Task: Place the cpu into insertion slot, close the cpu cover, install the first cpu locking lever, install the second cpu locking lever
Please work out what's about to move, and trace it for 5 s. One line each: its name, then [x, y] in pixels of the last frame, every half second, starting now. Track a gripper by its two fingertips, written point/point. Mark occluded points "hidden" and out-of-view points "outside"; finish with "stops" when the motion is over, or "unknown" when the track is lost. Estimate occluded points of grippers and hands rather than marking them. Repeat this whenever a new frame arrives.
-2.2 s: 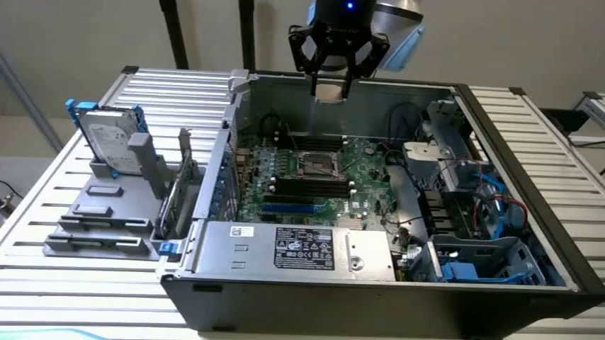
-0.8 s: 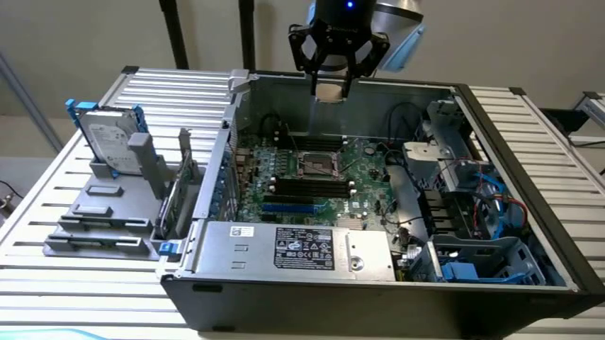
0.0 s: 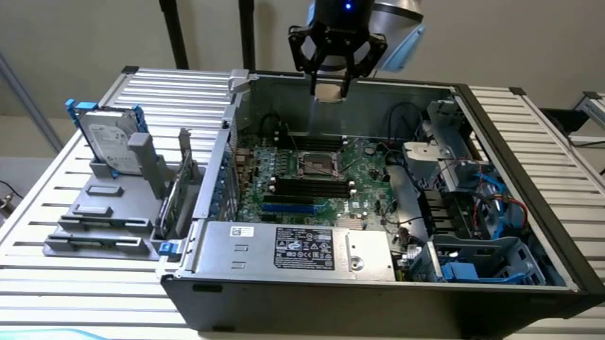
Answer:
gripper: [340, 95]/[313, 92] [339, 95]/[313, 93] [338, 97]/[312, 95] [338, 100]/[312, 97] [338, 102]/[312, 97] [338, 104]/[313, 98] [338, 105]/[314, 98] [338, 107]/[314, 99] stops

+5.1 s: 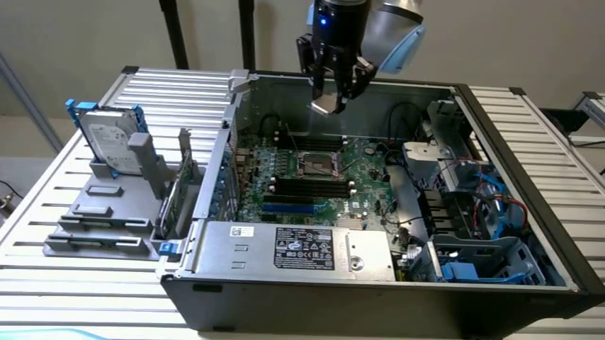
gripper: [337, 111]/[317, 100] [337, 113]/[318, 101] [336, 114]/[320, 101] [335, 115]/[321, 102] [335, 116]/[322, 103] [334, 117]/[323, 103] [333, 119]/[324, 104] [332, 120]/[326, 105] [331, 121]/[327, 106] [330, 122]/[328, 108] [329, 126]/[328, 111]

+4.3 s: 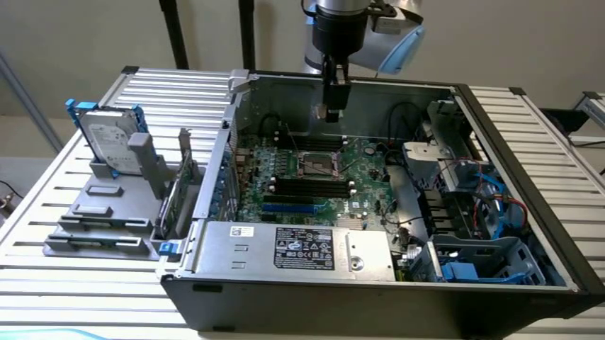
silver CPU chip: [329, 111] [328, 114] [328, 118] [327, 122] [326, 126] [326, 130] [325, 133] [324, 136] [324, 139] [323, 141] [322, 144]
gripper: [330, 121]/[327, 107] [329, 124]/[328, 110] [329, 129]/[328, 114] [329, 133]/[327, 118] [327, 137]/[326, 121] [326, 141]/[324, 126] [325, 145]/[324, 129] [325, 147]/[323, 132] [324, 150]/[323, 134] [323, 153]/[322, 137] [323, 157]/[322, 141]

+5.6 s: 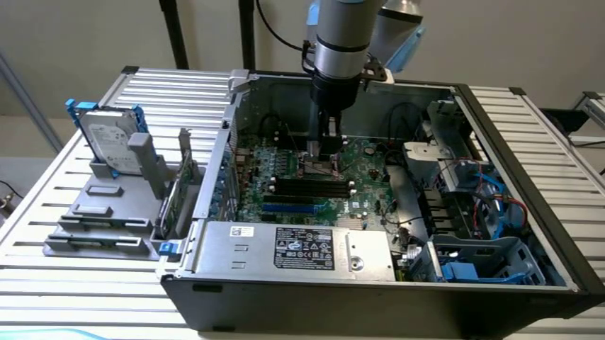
silver CPU chip: [321, 148] [321, 152] [320, 156] [320, 159] stops
gripper: [322, 161]/[321, 145] [321, 165]/[320, 149] [321, 168]/[320, 152] [320, 172]/[319, 156] stops

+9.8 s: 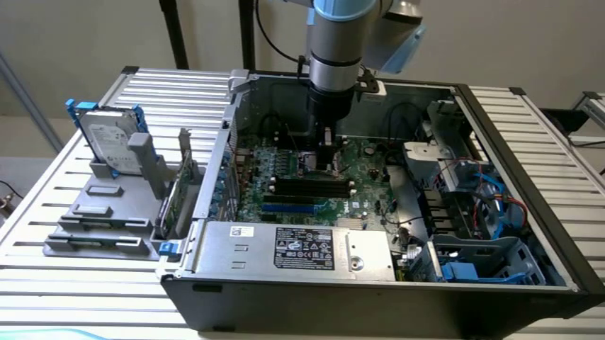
gripper: [319, 171]/[318, 153] [317, 165]/[316, 149] [307, 160]/[307, 152] [297, 155]/[297, 154] [296, 155]/[296, 154] [295, 155]/[296, 154] [296, 155]/[296, 154] [296, 155]/[296, 154] [306, 155]/[306, 154] [317, 153]/[317, 153] [329, 149]/[329, 149]

